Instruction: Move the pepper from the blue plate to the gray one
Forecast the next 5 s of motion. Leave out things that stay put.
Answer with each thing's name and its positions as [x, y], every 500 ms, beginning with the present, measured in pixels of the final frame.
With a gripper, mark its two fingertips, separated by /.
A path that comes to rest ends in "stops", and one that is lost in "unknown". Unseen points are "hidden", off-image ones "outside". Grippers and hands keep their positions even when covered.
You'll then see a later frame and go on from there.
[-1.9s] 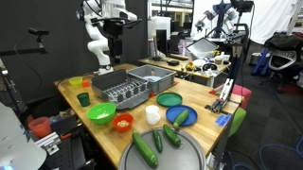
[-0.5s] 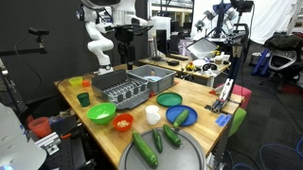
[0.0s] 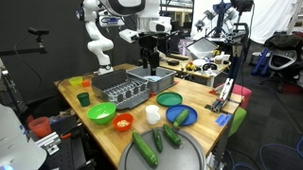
gripper: [154, 75]/[146, 69] [154, 75]/[147, 69] [160, 78]/[155, 70] [174, 93]/[175, 83] [175, 93]/[177, 84] [173, 96]/[177, 86] [176, 102]/[185, 92] [176, 101]/[184, 92] [172, 107]/[185, 101] [171, 109]/[185, 104] [171, 109]/[185, 105]

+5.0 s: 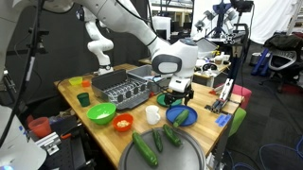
green zucchini: [181, 118] [181, 118] [181, 118] [182, 118] [182, 118] [183, 118] [184, 116] [187, 113] [185, 123] [183, 140] [179, 154]
gripper: [171, 109]/[185, 105] [171, 113]/[186, 112] [173, 115]/[189, 116] [177, 118]/[193, 118] [177, 118]/[192, 118] [180, 119]/[188, 119] [180, 116]/[188, 116] [185, 112]/[193, 112] [183, 117]/[192, 118] [187, 134]/[196, 139] [182, 143]/[191, 149]

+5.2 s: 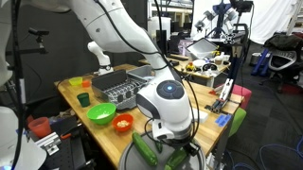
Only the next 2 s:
gripper: [180, 149]/[189, 155] [180, 151]/[192, 158] [185, 138]/[206, 144] [184, 110]/[203, 107] [180, 102]/[196, 95]

